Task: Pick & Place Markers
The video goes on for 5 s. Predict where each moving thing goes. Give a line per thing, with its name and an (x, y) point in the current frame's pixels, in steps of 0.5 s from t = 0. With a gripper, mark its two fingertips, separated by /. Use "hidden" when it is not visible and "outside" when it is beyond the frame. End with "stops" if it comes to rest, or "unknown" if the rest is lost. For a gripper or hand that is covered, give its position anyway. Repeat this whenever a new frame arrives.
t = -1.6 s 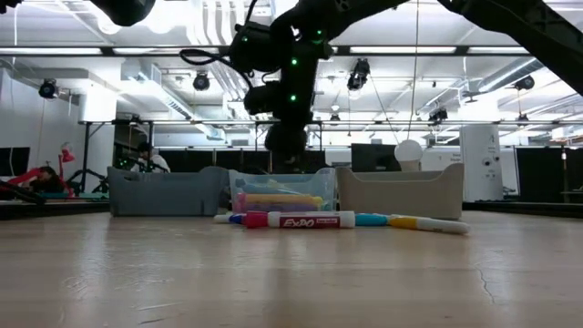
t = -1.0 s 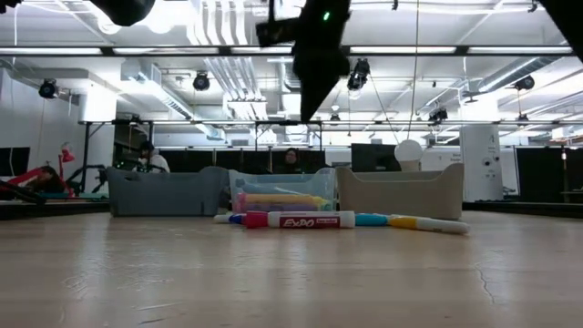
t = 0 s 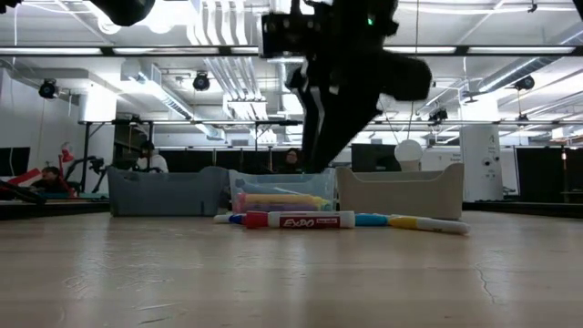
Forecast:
red Expo marker: (299, 220) (301, 220) (303, 220) (305, 220) (318, 160) (347, 110) (367, 119) (383, 157) (390, 179) hidden hidden
robot's right gripper: (316, 168)/(308, 162) (311, 201)/(306, 195) (315, 227)/(311, 222) (318, 228)/(316, 226) (327, 167)/(325, 165) (353, 116)/(352, 114) (370, 117)/(370, 115) (387, 164)/(388, 163) (395, 189)/(396, 187) (383, 188)/(386, 183) (367, 146)/(372, 144)

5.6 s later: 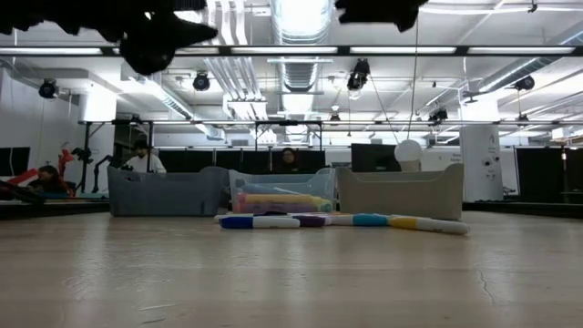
white marker with blue cap: (260, 222) (260, 222) (260, 222) (260, 222) (260, 222) (258, 221) (245, 211) (219, 172) (190, 153) (177, 183) (181, 202)
robot's left gripper: (211, 29)/(202, 5) (249, 113)/(248, 101) (253, 178)/(254, 181) (248, 203)/(249, 209) (252, 219)/(254, 224) (252, 220)/(252, 221) (242, 211)/(243, 212) (215, 166)/(216, 167) (190, 141)/(192, 142) (178, 168)/(180, 169) (186, 164)/(194, 165)
robot's right gripper: (335, 12)/(339, 23) outside outside outside outside stops

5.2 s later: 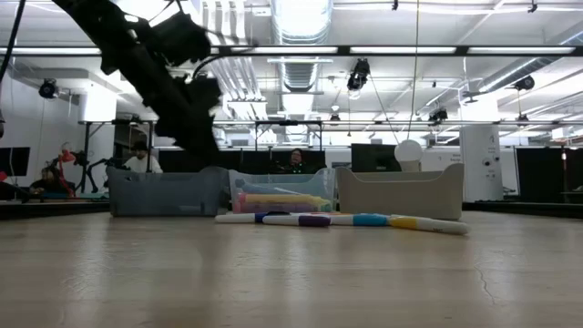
white marker with navy cap: (250, 218) (250, 218) (250, 218) (251, 218) (252, 218) (253, 218) (250, 203) (220, 143) (202, 158) (184, 172) (172, 191)
robot's left gripper: (216, 154)/(221, 153) (231, 152)/(231, 151) (244, 203)/(244, 206) (248, 190)/(250, 193) (247, 197)/(247, 199) (244, 212)/(243, 215) (239, 197)/(239, 197) (212, 137)/(212, 138) (177, 148)/(178, 149) (168, 174)/(169, 175) (173, 175)/(177, 176)

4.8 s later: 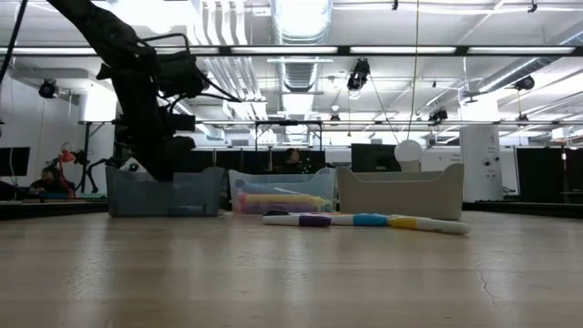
white marker with navy cap: (173, 181) (171, 206) (170, 210) stops
white marker with purple cap: (296, 220) (296, 220) (296, 220) (296, 220) (296, 220) (296, 220) (297, 220) (269, 199) (222, 138) (179, 166) (173, 174)
robot's left gripper: (170, 177)/(172, 178) (175, 172)/(181, 174) (218, 141)/(221, 140) (252, 127)/(249, 126) (281, 187)/(279, 190) (283, 210)/(281, 215) (273, 221)/(272, 222) (251, 193)/(250, 194) (210, 131)/(210, 132) (173, 156)/(174, 157) (167, 165)/(169, 167)

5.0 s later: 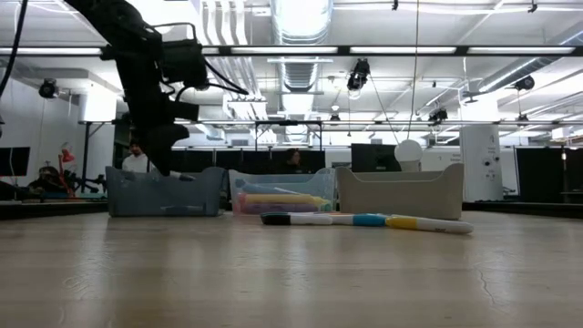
white marker with black cap: (297, 220) (297, 220) (297, 220) (297, 220) (297, 220) (297, 220) (291, 220) (289, 220) (287, 221) (282, 218) (261, 202)
robot's left gripper: (167, 165)/(169, 167) (178, 158)/(182, 160) (241, 113)/(241, 108) (276, 149)/(274, 149) (283, 200)/(282, 204) (282, 213)/(281, 216) (276, 206)/(276, 206) (278, 199)/(278, 200) (282, 207)/(280, 209) (281, 221)/(280, 223) (268, 216)/(267, 217)

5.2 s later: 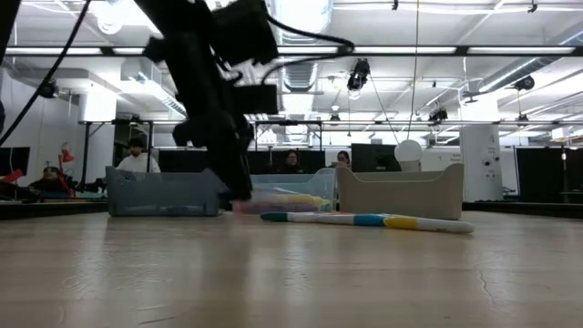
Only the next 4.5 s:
white marker with black cap: (252, 196) (213, 144) (183, 150) (170, 175) hidden hidden hidden hidden hidden hidden
white marker with green cap: (294, 217) (294, 217) (294, 217) (294, 217) (294, 217) (294, 217) (294, 217) (294, 217) (294, 217) (267, 202)
robot's left gripper: (249, 193)/(249, 193) (210, 118)/(210, 119) (178, 148)/(179, 149) (171, 168)/(173, 169) (177, 164)/(182, 166) (232, 134)/(232, 132) (254, 167)/(253, 170) (272, 201)/(271, 205) (270, 214)/(270, 215) (251, 200)/(251, 200)

